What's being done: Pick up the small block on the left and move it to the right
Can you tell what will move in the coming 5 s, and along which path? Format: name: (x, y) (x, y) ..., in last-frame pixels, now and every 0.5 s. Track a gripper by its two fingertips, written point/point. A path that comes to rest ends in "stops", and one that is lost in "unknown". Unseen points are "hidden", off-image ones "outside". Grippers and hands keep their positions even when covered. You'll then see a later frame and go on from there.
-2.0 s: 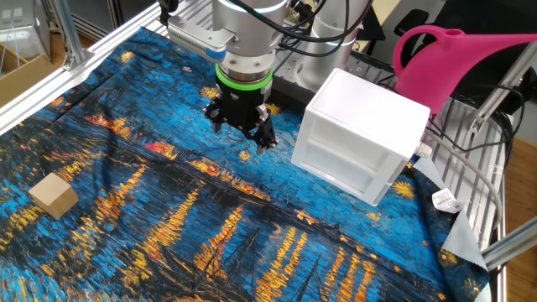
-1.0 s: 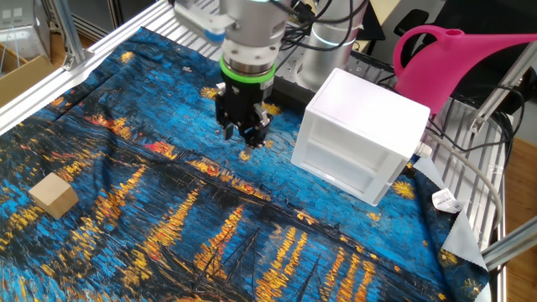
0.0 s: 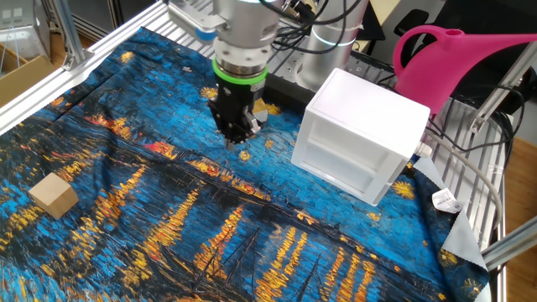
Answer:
gripper: (229, 147)/(229, 147) (212, 147)/(212, 147) (190, 152)/(190, 152) (162, 160)/(162, 160) (157, 161)/(157, 161) (156, 162)/(156, 162) (160, 176)/(160, 176) stops

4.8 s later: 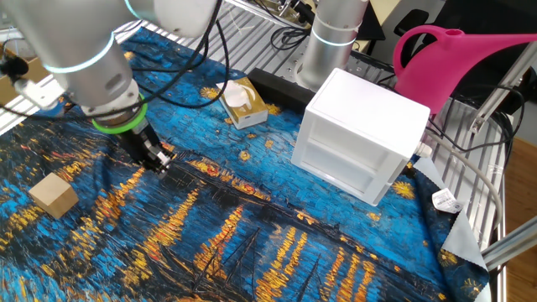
gripper: (163, 175)/(163, 175) (162, 176)/(162, 176) (163, 174)/(163, 174) (163, 173)/(163, 173) (162, 175)/(162, 175) (162, 175)/(162, 175) (162, 174)/(162, 174) (153, 179)/(153, 179) (118, 186)/(118, 186) (76, 191)/(76, 191) (47, 188)/(47, 188)

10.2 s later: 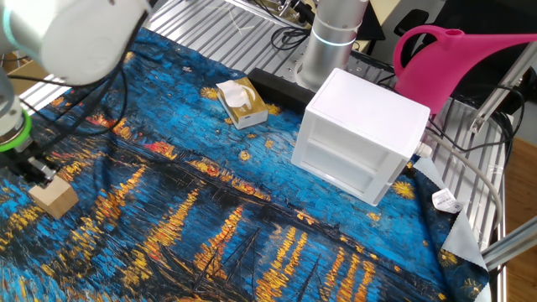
gripper: (46, 185)/(46, 185) (52, 190)/(39, 182) (60, 198)/(27, 179) (69, 198)/(32, 177) (65, 204)/(28, 183) (72, 203)/(34, 182) (70, 209)/(33, 189) (74, 209)/(37, 189) (71, 206)/(33, 187) (72, 204)/(32, 186) (74, 207)/(34, 190)

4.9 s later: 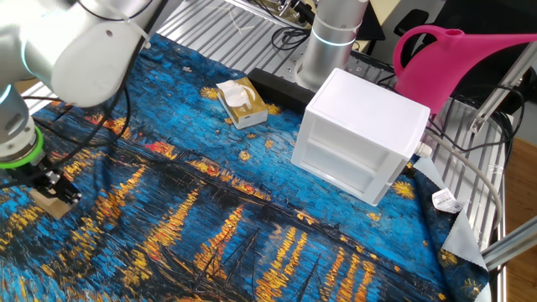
small wooden block: (55, 196) (55, 196) (55, 196) (55, 196) (55, 195) (55, 195) (53, 193) (50, 189) (48, 183) stops
gripper: (74, 206)/(34, 189) (76, 210)/(36, 193) (77, 211)/(38, 195) (75, 211)/(40, 197) (71, 210)/(47, 200) (70, 209)/(48, 201) (69, 207)/(47, 198) (65, 204)/(43, 194) (63, 197)/(40, 187) (58, 192)/(35, 181) (55, 191)/(32, 178)

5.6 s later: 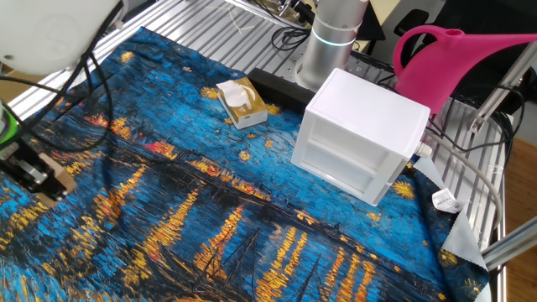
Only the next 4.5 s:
small wooden block: (50, 180) (70, 178) (99, 174) (119, 169) (132, 163) (138, 166) stops
gripper: (60, 197)/(38, 182) (86, 195)/(65, 179) (117, 190)/(98, 173) (129, 185)/(110, 168) (143, 178)/(124, 161) (148, 184)/(130, 166) stops

